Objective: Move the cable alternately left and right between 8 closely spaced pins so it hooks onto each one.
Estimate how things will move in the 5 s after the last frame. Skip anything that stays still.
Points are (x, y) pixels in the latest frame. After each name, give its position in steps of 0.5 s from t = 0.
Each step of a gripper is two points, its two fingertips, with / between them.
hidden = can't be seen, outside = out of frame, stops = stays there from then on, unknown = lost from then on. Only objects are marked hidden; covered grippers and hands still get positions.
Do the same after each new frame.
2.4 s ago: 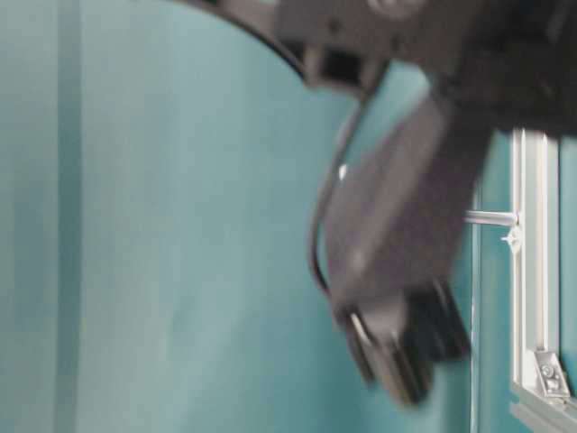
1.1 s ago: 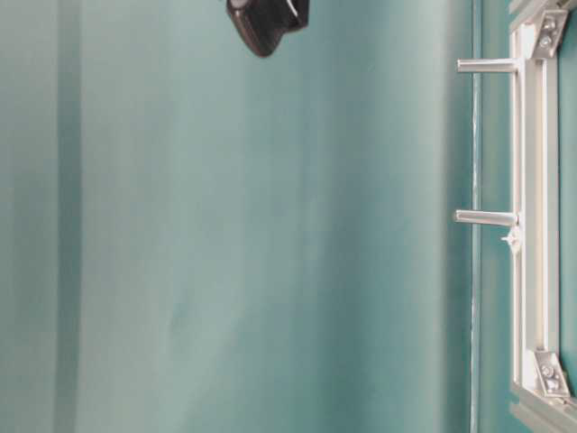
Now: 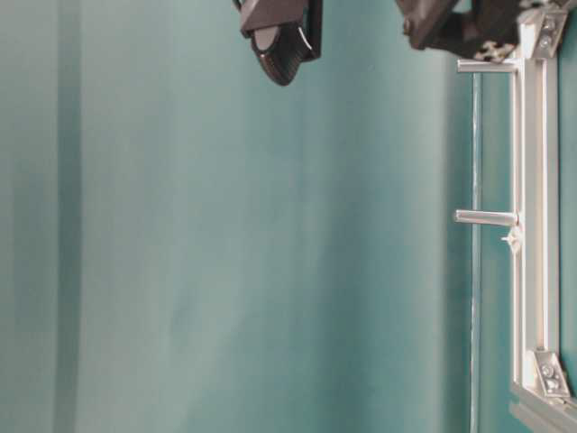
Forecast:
robot's right gripper: outside outside (555, 2)/outside (551, 79)/(556, 54) (555, 130)/(561, 106) outside outside outside outside outside outside

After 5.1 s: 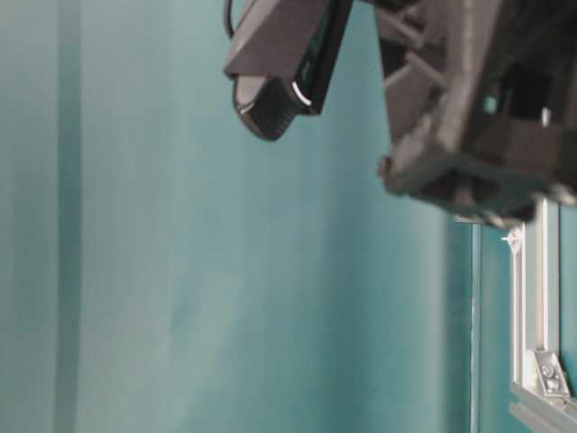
robot's right gripper: outside outside outside outside outside outside outside outside outside outside (564, 341)/(570, 316)

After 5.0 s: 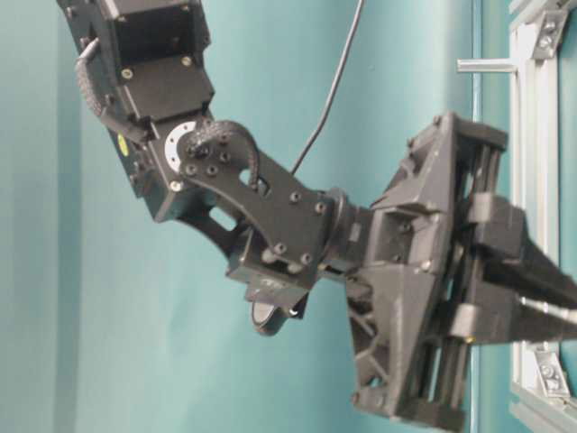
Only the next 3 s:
robot's right gripper: (564, 341)/(570, 316) (551, 430)/(560, 406) outside outside outside outside outside

